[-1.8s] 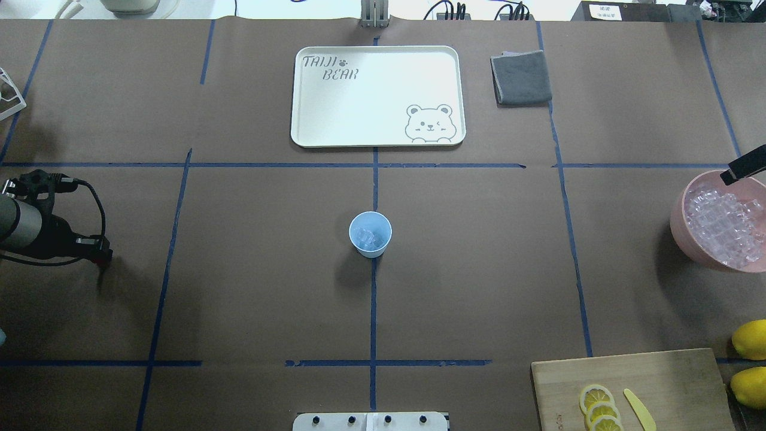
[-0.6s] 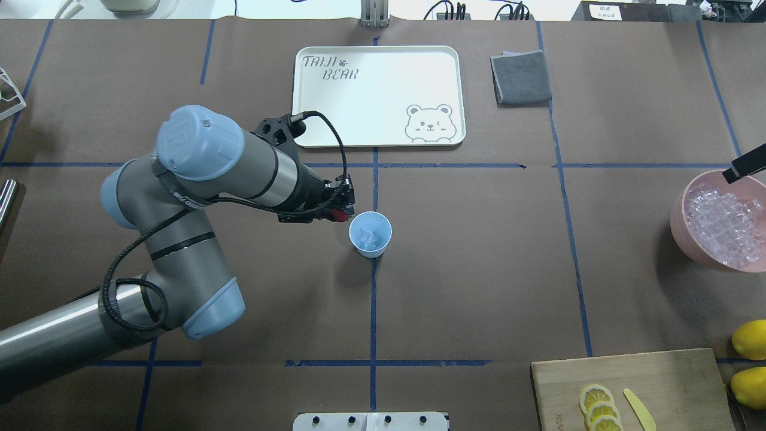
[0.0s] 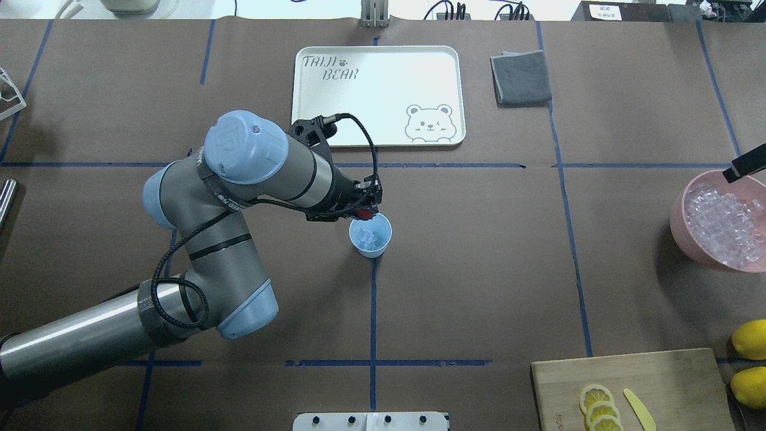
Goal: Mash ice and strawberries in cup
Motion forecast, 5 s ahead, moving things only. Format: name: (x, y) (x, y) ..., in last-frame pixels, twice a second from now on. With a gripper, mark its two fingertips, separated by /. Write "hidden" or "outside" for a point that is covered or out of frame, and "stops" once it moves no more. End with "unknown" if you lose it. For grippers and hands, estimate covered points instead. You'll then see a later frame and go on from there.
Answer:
red strawberry: (364, 214) (368, 219) (370, 242) stops
robot's left gripper: (362, 215)/(377, 209) (363, 217)/(379, 210) (345, 222)/(381, 207) (273, 217)/(309, 209) (127, 200)/(162, 203) (28, 194)/(65, 198) outside/(29, 199) outside/(26, 205) outside/(31, 208) outside/(30, 212) (1, 214)/(26, 214)

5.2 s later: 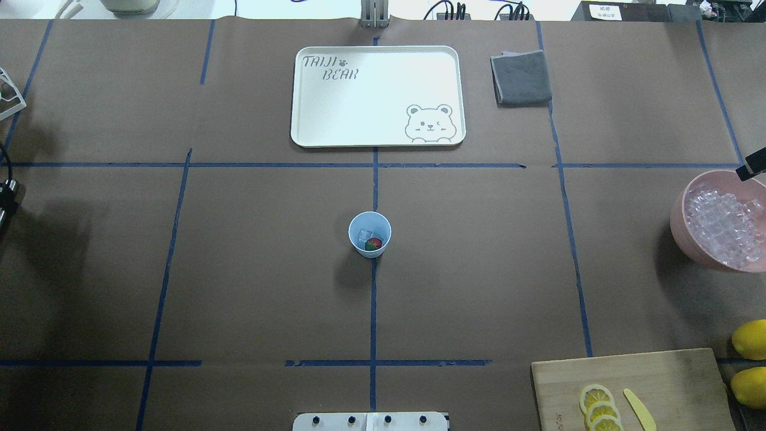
steel muddler with black tip: (2, 208) (36, 206) (107, 203) (207, 196) (309, 186) (366, 183) (373, 190) (377, 200) (381, 207) stops
robot's left gripper: (8, 215)/(25, 215) (47, 203)/(58, 202) (113, 174)/(123, 175) (259, 173)/(269, 180) (340, 158)/(352, 169) (371, 154)/(385, 164) (376, 161)/(390, 172) (382, 178)/(395, 188) (387, 184)/(399, 195) (386, 187)/(399, 197) (395, 179)/(408, 190)

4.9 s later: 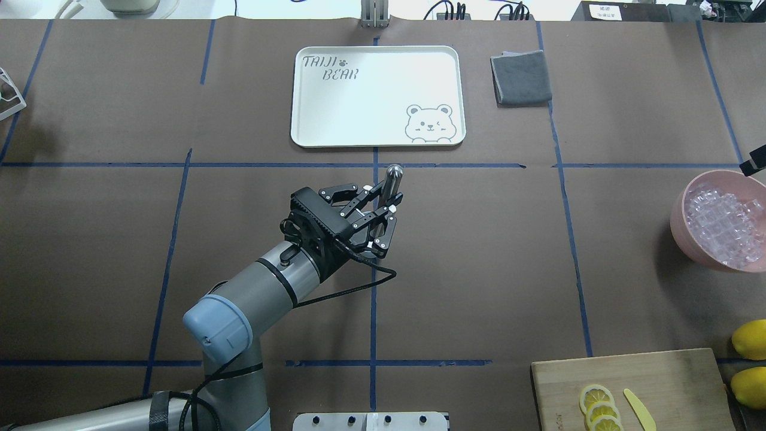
steel muddler with black tip: (384, 208) (395, 195) (358, 178) (246, 166) (166, 173) (89, 182) (12, 190) (0, 196) (0, 199) stops
robot's left gripper: (391, 183)/(404, 193) (400, 163)/(415, 176) (358, 154)/(373, 166) (261, 142)/(275, 151) (122, 164)/(137, 171) (21, 184)/(37, 186) (0, 208)/(16, 208) outside/(15, 214) stops
robot's right gripper: (744, 170)/outside (745, 170)/outside (747, 169)/outside (752, 170)/outside (758, 172)/outside outside outside stops

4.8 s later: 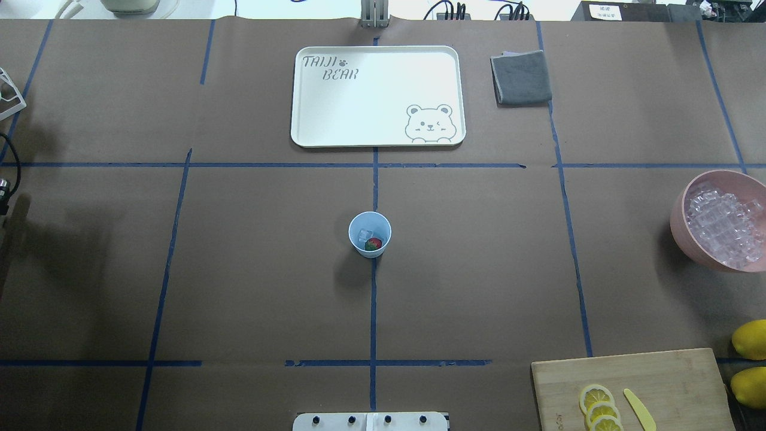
robot's left gripper: outside/(13, 217) outside/(18, 217) outside/(31, 213) outside outside outside outside outside outside outside outside

